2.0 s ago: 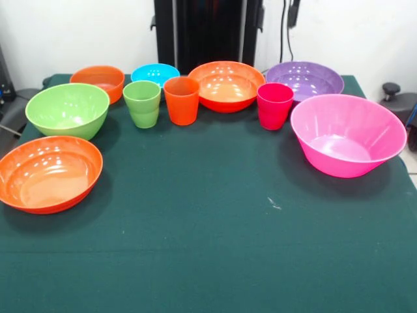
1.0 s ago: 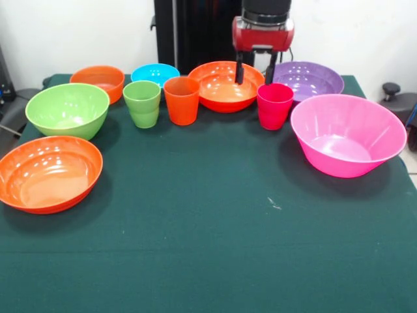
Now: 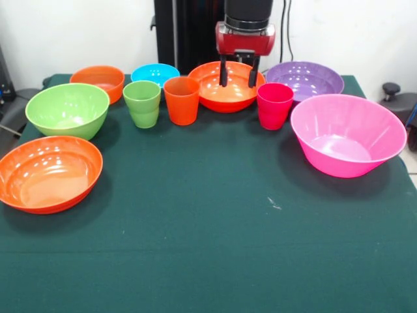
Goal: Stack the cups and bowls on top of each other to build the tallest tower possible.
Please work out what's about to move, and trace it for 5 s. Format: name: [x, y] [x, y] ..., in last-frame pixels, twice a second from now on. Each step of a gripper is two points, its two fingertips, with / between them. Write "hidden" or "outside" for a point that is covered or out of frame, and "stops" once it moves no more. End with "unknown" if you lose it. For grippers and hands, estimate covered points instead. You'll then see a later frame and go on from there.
gripper: [249, 87]/[228, 86] [251, 82]/[230, 80] [255, 80]/[233, 78] [256, 80]/[234, 79] [257, 80]/[235, 79] [257, 81]/[236, 80] [261, 81]/[240, 80] [248, 80]/[226, 78] [227, 76]/[205, 73] [216, 74]/[194, 71] [212, 76]/[190, 74]

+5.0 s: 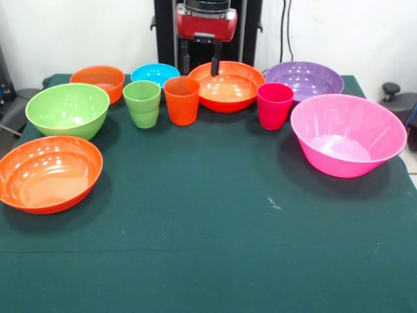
gripper: [212, 76]/[190, 74] [213, 77]/[192, 76] [218, 81]/[197, 79] [220, 84]/[200, 83] [221, 85]/[201, 84] [223, 86]/[203, 85] [224, 86]/[203, 85] [224, 86]/[203, 85] [218, 84]/[198, 84] [210, 83]/[190, 82] [203, 83]/[183, 82]

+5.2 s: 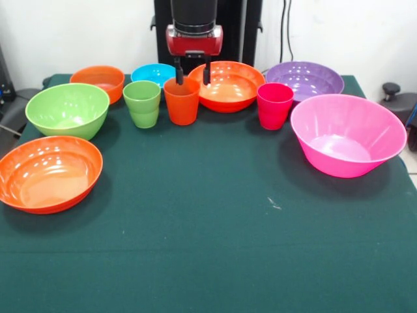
orange cup: [182, 100] [182, 100] [179, 96] [180, 95] [178, 98] [177, 100] [182, 108] [185, 120] [186, 129] [194, 137] [199, 142]
gripper: [205, 84]/[185, 84] [210, 86]/[191, 87] [212, 89]/[194, 90] [200, 95]/[198, 95] [196, 95]/[196, 95] [195, 94]/[195, 94] [201, 104]/[201, 104] [206, 119]/[206, 119] [205, 129]/[205, 129] [215, 136]/[215, 136] [222, 139]/[222, 139]

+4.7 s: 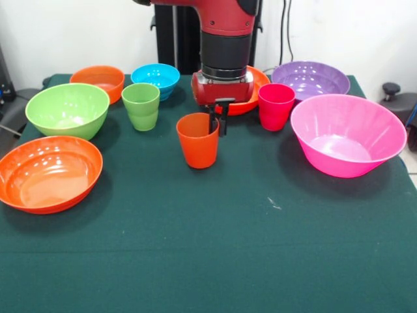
orange cup: [198, 140] [199, 143] [196, 145] [195, 150] [198, 161] [199, 170] stops
gripper: [219, 137]/[219, 137] [221, 141]/[221, 141] [216, 143]/[216, 143] [214, 146]/[214, 146] [218, 157]/[218, 157] [235, 165]/[211, 167] [237, 165]/[214, 168] [220, 141]/[196, 142] [203, 99]/[179, 99] [203, 90]/[180, 90] [191, 87]/[169, 87]

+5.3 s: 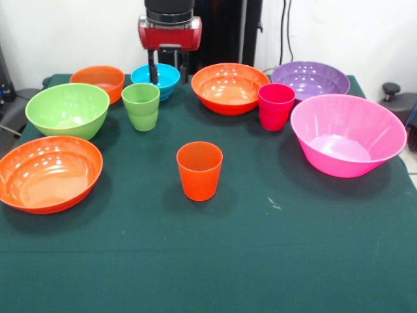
gripper: [181, 83]/[159, 83] [184, 86]/[162, 86] [191, 90]/[171, 91] [184, 90]/[163, 91] [174, 87]/[153, 87] [177, 90]/[156, 90] [184, 93]/[164, 94] [183, 94]/[163, 95] [178, 94]/[157, 95] [171, 93]/[150, 93] [169, 92]/[149, 94]

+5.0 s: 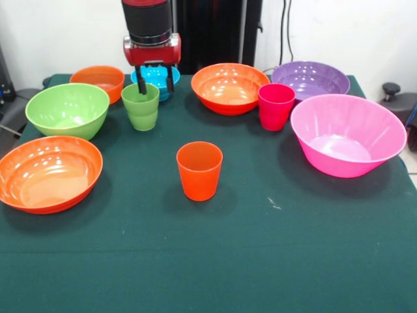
green cup: [141, 106] [142, 106] [149, 100] [140, 102] [129, 99] [145, 96] [168, 93] [192, 90] [204, 85] [212, 85] [218, 85]
gripper: [169, 92]/[149, 93] [175, 96]/[156, 98] [170, 102]/[164, 103] [155, 100]/[155, 100] [147, 93]/[147, 93] [167, 90]/[167, 90] [194, 89]/[194, 89] [215, 84]/[215, 84] [225, 80]/[225, 80] [232, 83]/[232, 83] [244, 84]/[244, 84]

